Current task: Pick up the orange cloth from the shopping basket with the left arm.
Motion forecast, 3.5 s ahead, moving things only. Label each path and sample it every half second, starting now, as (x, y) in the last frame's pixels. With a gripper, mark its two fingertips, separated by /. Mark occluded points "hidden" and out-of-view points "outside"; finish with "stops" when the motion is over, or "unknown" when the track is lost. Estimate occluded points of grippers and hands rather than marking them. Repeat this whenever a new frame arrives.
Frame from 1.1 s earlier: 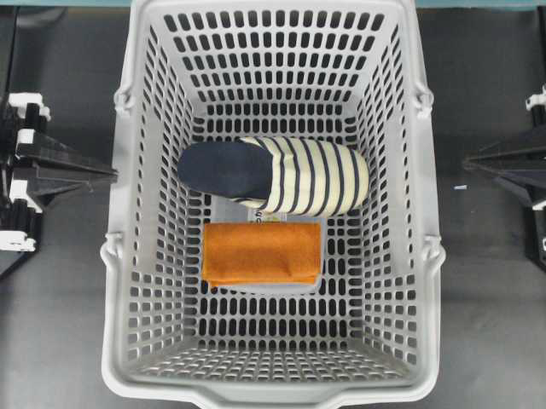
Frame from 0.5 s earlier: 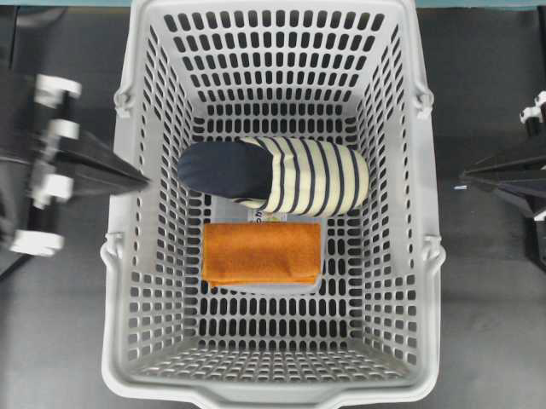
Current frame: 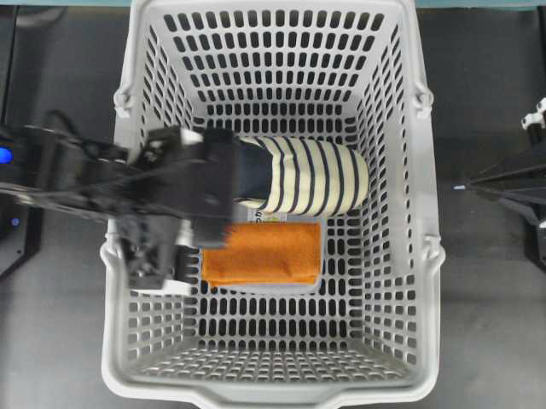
orange cloth: (261, 253) (261, 253) (261, 253) (262, 249) (263, 238) (265, 227) stops
left gripper: (203, 187)/(196, 260) (223, 198)/(218, 269) (242, 209)/(239, 278) (253, 214)/(251, 273) (252, 212)/(250, 249) (250, 210)/(248, 226) (251, 207)/(249, 219) (256, 209)/(254, 221)
right gripper: (467, 180)/(467, 184) (467, 187)/(467, 192) (467, 195)/(467, 200) (467, 200)/(467, 205) stops

